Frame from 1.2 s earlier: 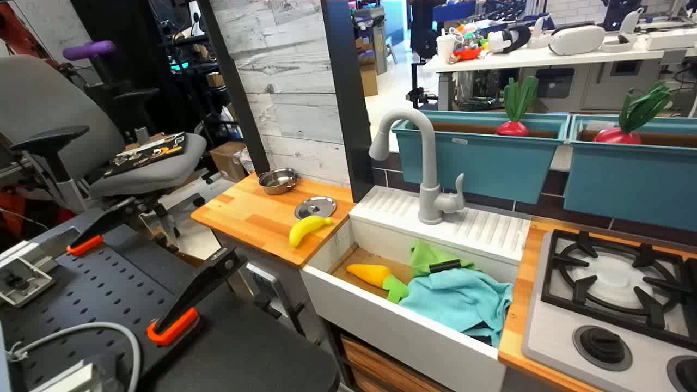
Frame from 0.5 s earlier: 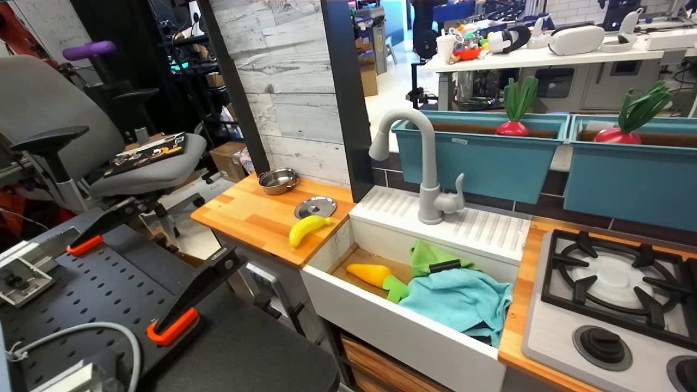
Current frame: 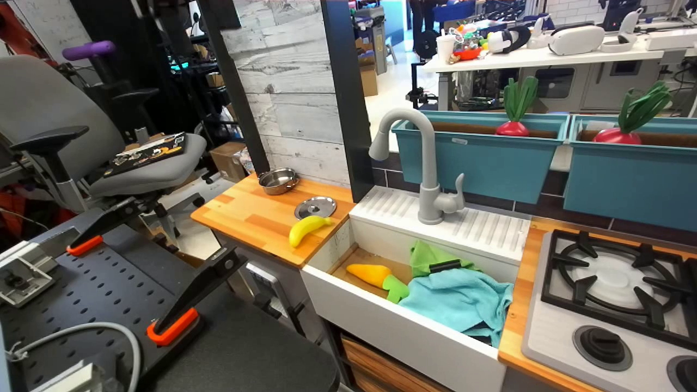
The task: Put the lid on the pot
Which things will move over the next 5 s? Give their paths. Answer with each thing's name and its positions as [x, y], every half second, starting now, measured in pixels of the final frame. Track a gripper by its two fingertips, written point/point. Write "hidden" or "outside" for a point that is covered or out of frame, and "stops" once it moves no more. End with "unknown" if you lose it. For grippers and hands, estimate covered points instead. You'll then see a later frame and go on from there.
round metal lid: [316, 208] [316, 208] [316, 208] [316, 208] [316, 208] [316, 208] [313, 208] [306, 207] [297, 199] [281, 181] [277, 173]
gripper: [232, 30]/[188, 54] [295, 139]/[254, 138] [306, 140]/[265, 138] [306, 175]/[270, 169] [314, 189]/[281, 182] [321, 202]/[289, 195] [315, 210]/[293, 204] [308, 210]/[300, 208] [300, 205]/[292, 203] [283, 179]/[276, 179] [280, 173]/[272, 173]

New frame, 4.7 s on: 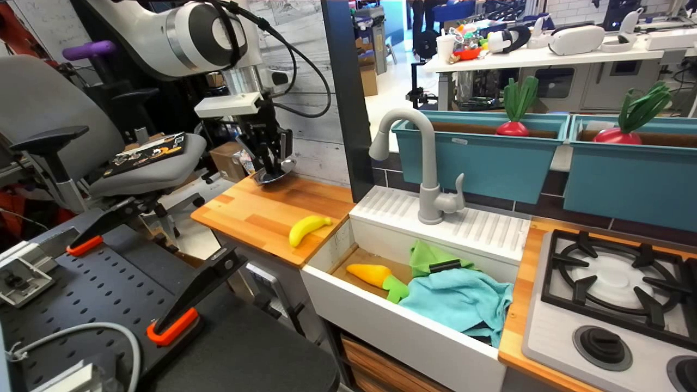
round metal lid: [274, 172] [279, 173] [288, 183] [286, 182] [277, 175] stops
gripper: [279, 172]/[272, 173] [282, 174]/[275, 174] [292, 183]/[284, 183] [290, 185]/[282, 184] [281, 177]/[273, 177] [277, 184]/[269, 184] [279, 178]/[271, 179] [279, 175]/[268, 178] [286, 174]/[258, 180] [289, 169]/[258, 176] [269, 168]/[236, 177]

